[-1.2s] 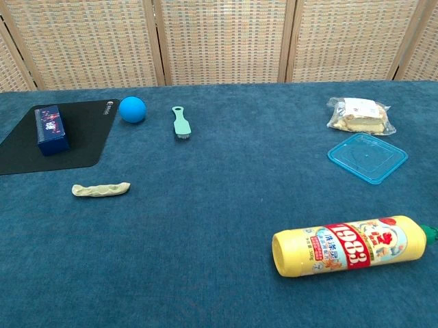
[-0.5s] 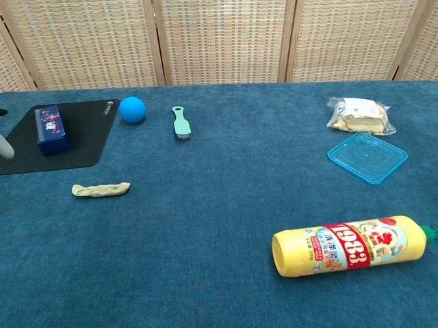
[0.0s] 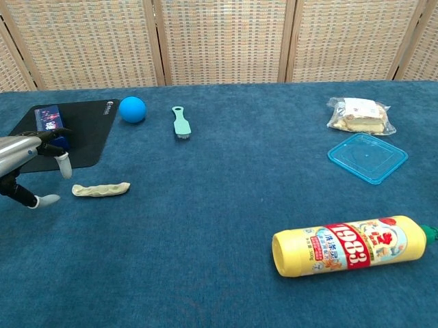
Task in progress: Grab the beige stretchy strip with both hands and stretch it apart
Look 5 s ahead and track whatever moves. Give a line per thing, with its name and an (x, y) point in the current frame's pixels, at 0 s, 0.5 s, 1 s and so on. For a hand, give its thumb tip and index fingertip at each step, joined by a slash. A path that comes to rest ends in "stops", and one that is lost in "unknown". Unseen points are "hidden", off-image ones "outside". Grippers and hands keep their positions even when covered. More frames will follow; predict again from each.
beige stretchy strip: (101, 190) (101, 190) (102, 190) (103, 189) (104, 188) (104, 186) (106, 183) (123, 158) (172, 120) (226, 98) (261, 99)
left robot hand: (59, 197)/(68, 178) (73, 198)/(81, 185) (83, 199)/(90, 189) (88, 196)/(91, 187) (89, 193)/(91, 186) (90, 189)/(90, 185) (91, 183)/(91, 180) (105, 159)/(105, 155) (154, 131)/(153, 125) (207, 114)/(205, 109) (240, 113)/(238, 108)
right robot hand: outside outside outside outside outside outside outside outside (437, 126)/(428, 73) (420, 123)/(394, 69) (372, 114)/(341, 67)

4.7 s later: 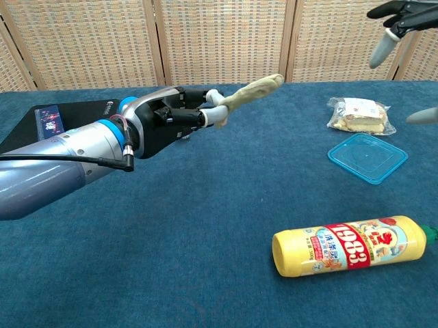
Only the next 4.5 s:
beige stretchy strip: (246, 94) (271, 102) (278, 103) (279, 104) (280, 104) (280, 105) (282, 108) (285, 108) (288, 99) (294, 88)
left robot hand: (227, 110)/(225, 105) (249, 115)/(247, 109) (255, 115)/(252, 110) (258, 115)/(255, 111) (259, 118)/(257, 113) (259, 119)/(257, 114) (260, 122)/(258, 116) (260, 122)/(259, 117) (248, 121)/(248, 116) (214, 117)/(214, 113)
right robot hand: (407, 120)/(372, 67) (348, 109)/(321, 68) (312, 111)/(292, 80) (294, 106)/(283, 84) (293, 103)/(286, 87) (295, 103)/(292, 94) (299, 105)/(297, 98) (304, 102)/(303, 96) (313, 88)/(312, 83) (330, 73)/(328, 68)

